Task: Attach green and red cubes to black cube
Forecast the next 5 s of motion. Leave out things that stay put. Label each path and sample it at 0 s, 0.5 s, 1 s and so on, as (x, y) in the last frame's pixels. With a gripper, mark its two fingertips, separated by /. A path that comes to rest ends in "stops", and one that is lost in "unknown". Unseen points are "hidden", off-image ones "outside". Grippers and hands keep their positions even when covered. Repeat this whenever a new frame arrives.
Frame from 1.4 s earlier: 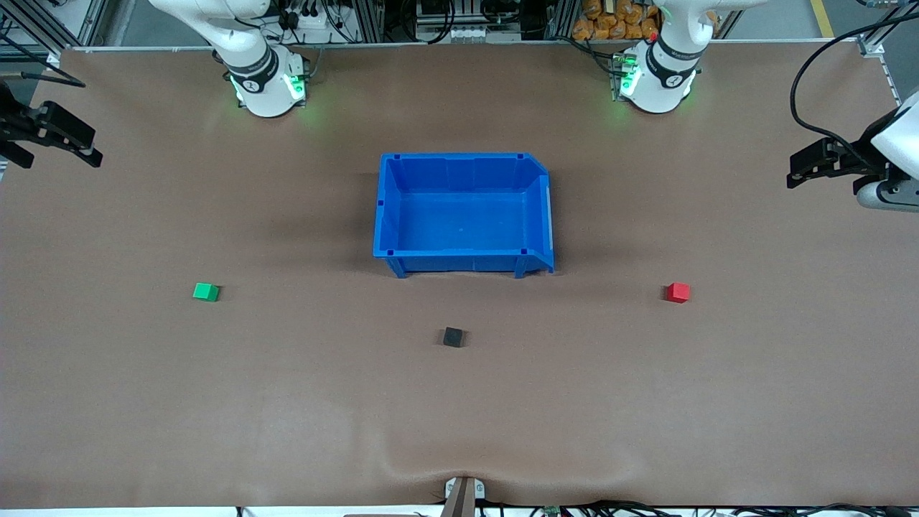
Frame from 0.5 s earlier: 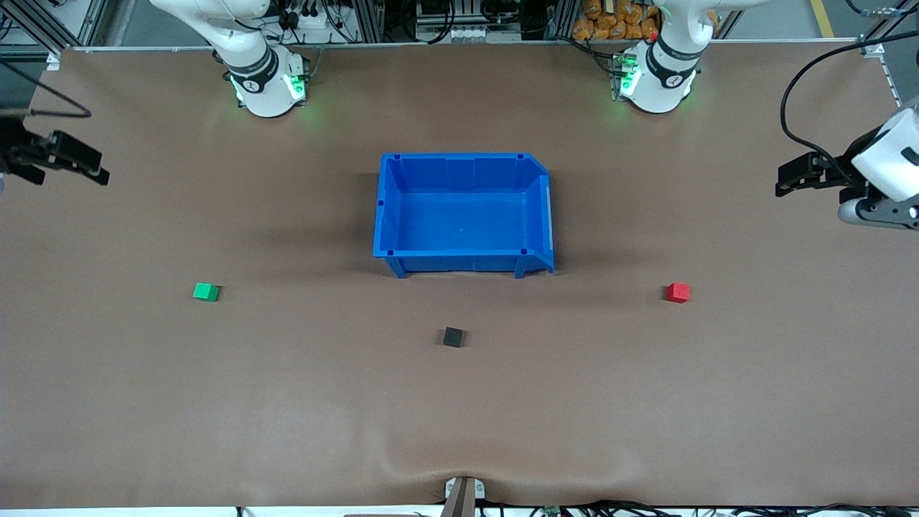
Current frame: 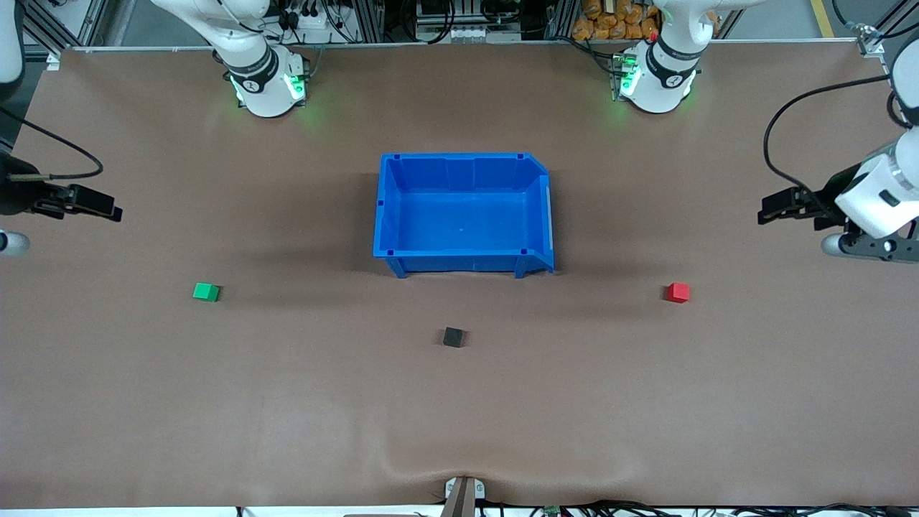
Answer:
red cube: (678, 293) (678, 293) (678, 293) (678, 293) (678, 293) (678, 293) hidden (676, 296) (665, 313) (637, 327) (585, 332)
robot's left gripper: (764, 223)/(817, 229) (731, 273)/(777, 277) (709, 300)/(751, 301) (683, 301)/(723, 303) (670, 297)/(708, 301) (661, 299)/(699, 304) (664, 300)/(687, 303) (666, 304)/(682, 304) (664, 325)/(679, 319) (644, 342)/(656, 330) (580, 345)/(587, 329)
robot's right gripper: (66, 213)/(118, 215) (84, 238)/(131, 242) (102, 253)/(146, 258) (128, 270)/(167, 275) (146, 284)/(183, 289) (157, 290)/(193, 296) (170, 294)/(205, 299) (180, 295)/(213, 300) (195, 296)/(218, 300) (201, 296)/(215, 300) (197, 299)/(210, 303)

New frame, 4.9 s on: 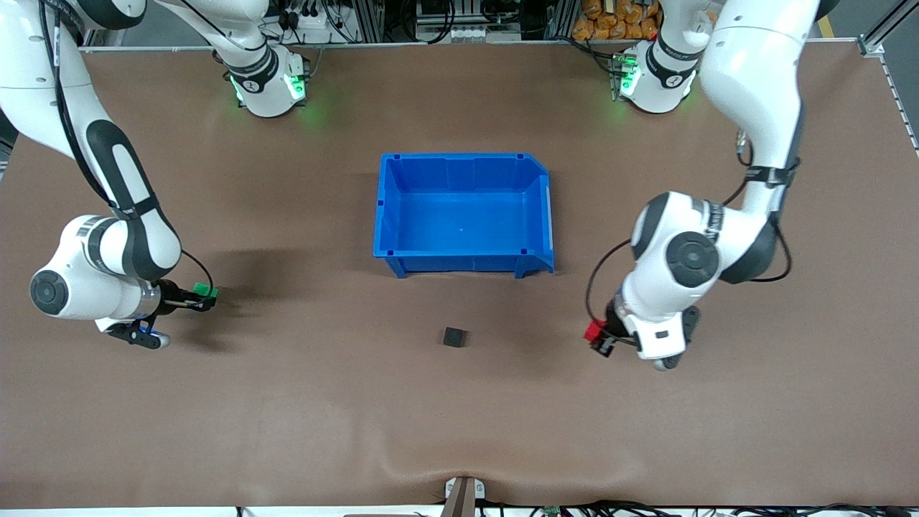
green cube: (205, 292) (221, 295) (237, 298) (253, 302) (278, 302) (303, 305) (330, 315) (358, 325) (384, 335) (404, 341) (419, 339)
red cube: (595, 332) (556, 334) (518, 336) (481, 337) (475, 337) stops
robot's left gripper: (598, 343)/(606, 328) (542, 347)/(545, 330) (502, 350)/(503, 334) (485, 344)/(487, 329) (476, 345)/(478, 330) (473, 347)/(475, 327) (479, 351)/(481, 315) (538, 387)/(531, 345) (625, 406)/(614, 358) (690, 366)/(686, 320) (738, 312)/(746, 272)
robot's right gripper: (198, 297)/(212, 301) (203, 292)/(216, 299) (213, 298)/(225, 307) (250, 299)/(259, 313) (277, 297)/(285, 312) (301, 299)/(307, 315) (322, 300)/(326, 317) (347, 314)/(347, 331) (383, 328)/(381, 346) (403, 336)/(400, 353) (420, 330)/(418, 347)

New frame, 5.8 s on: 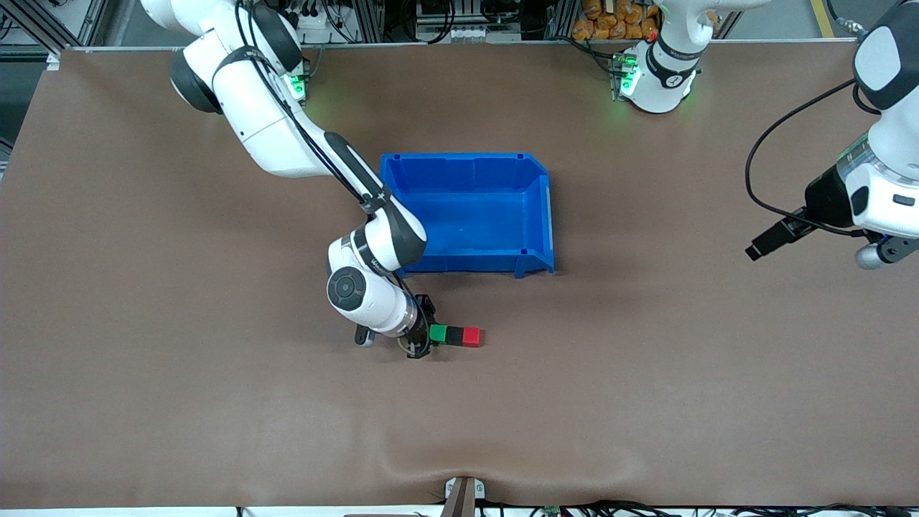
robot's left gripper: (758, 257)/(796, 235) (765, 216)/(821, 211) (764, 194)/(824, 197) (757, 192)/(818, 198) stops
robot's right gripper: (437, 327)/(435, 343) (432, 321)/(427, 358) (401, 331)/(394, 371) (379, 342)/(373, 385) (343, 322)/(343, 366) (309, 313)/(314, 359) (243, 291)/(259, 335) (199, 271)/(225, 312) (143, 263)/(178, 298) (100, 245)/(145, 272) (59, 213)/(111, 232)

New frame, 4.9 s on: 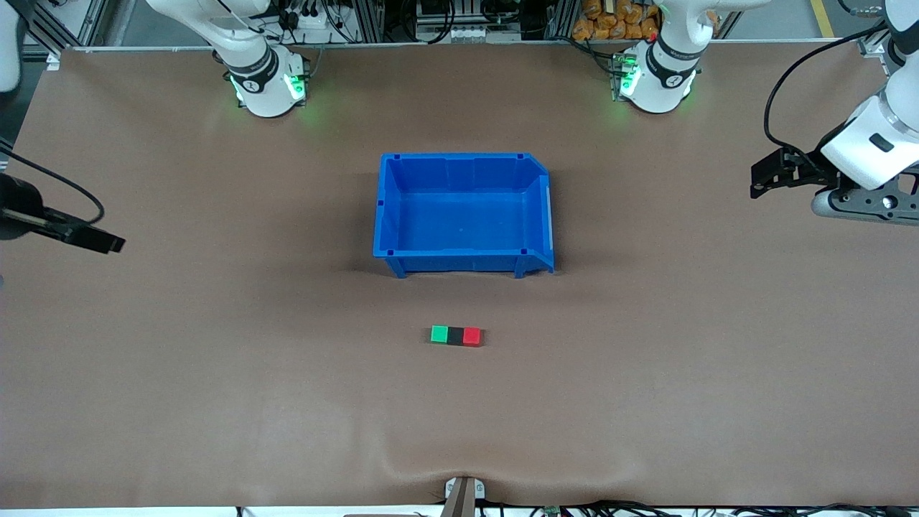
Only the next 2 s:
robot's right gripper: (70, 223)/(120, 244) (40, 181)/(98, 194) (24, 138)/(85, 147) (13, 120)/(78, 121) (16, 122)/(81, 123)

